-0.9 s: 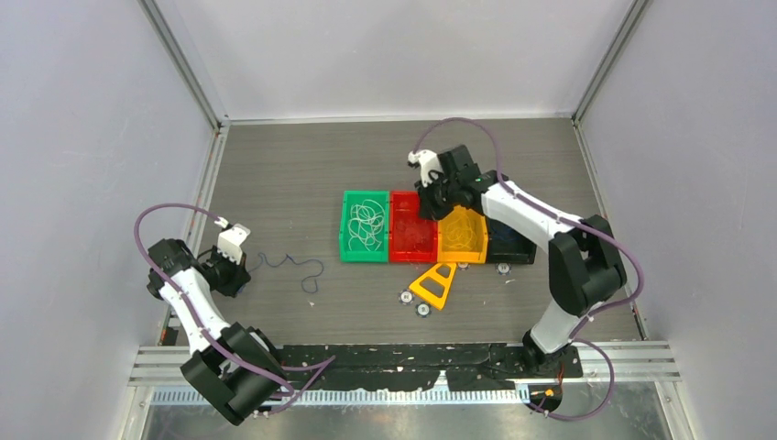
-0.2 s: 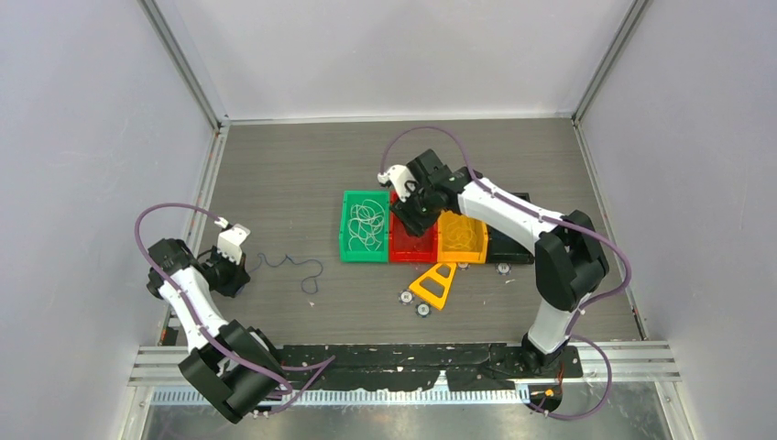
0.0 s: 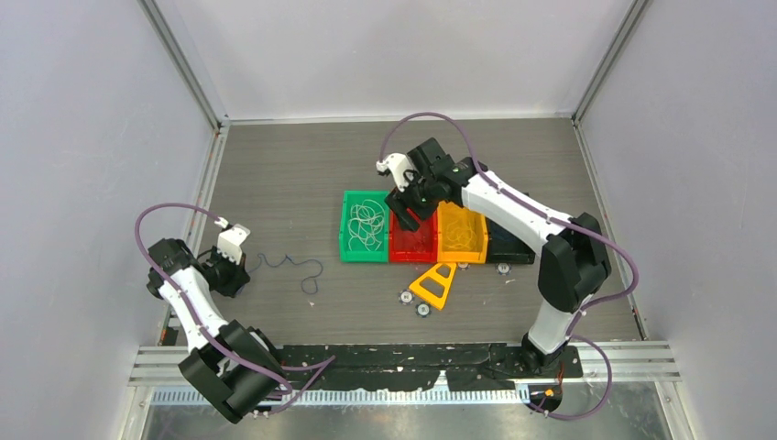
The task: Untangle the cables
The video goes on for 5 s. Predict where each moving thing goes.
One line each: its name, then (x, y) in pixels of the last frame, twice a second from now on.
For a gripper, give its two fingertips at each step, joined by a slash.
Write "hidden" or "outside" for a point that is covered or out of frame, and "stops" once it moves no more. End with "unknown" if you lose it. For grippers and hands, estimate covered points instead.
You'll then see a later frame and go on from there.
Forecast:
thin dark blue cable: (289, 272) (289, 272) (289, 272) (289, 272) (289, 272) (289, 272) (304, 275) (320, 278) (342, 292) (367, 314) (356, 320)
robot's left gripper: (249, 277)/(249, 277) (249, 277)/(250, 277) (249, 277)/(250, 277) (250, 278)/(250, 278) (250, 278)/(250, 278) (250, 279)/(250, 279) (249, 275)/(250, 275) (286, 276)/(286, 276) (337, 284)/(337, 285) (345, 312)/(345, 313) (327, 262)/(333, 294)
robot's right gripper: (402, 229)/(415, 211) (413, 260)/(428, 238) (412, 267)/(424, 249) (417, 253)/(417, 252) (412, 225)/(412, 224) (417, 235)/(417, 234) (400, 217)/(413, 194) (410, 202)/(426, 180) (390, 256)/(398, 229) (390, 282)/(401, 261) (386, 297)/(391, 267)

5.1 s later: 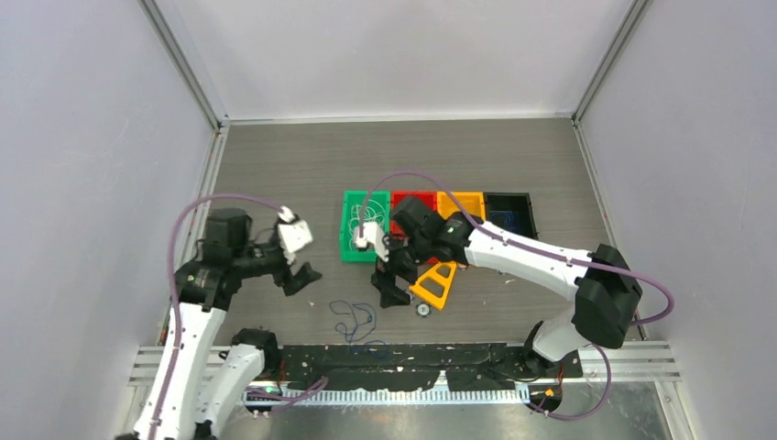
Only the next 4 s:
thin dark blue cable: (354, 321) (354, 321) hidden (369, 315) (433, 260) (503, 210) (510, 225) (510, 233) (507, 237)
robot's left gripper: (311, 244)/(323, 274) (266, 225)/(290, 235) (266, 226)/(290, 235) (265, 222)/(289, 232) stops
robot's right gripper: (383, 305)/(384, 272) (357, 342)/(349, 306) (359, 344)/(350, 313) (365, 323)/(364, 321) (413, 216)/(413, 215) (532, 193)/(533, 192) (523, 213)/(524, 212) (495, 228)/(496, 228) (494, 222)/(509, 210)

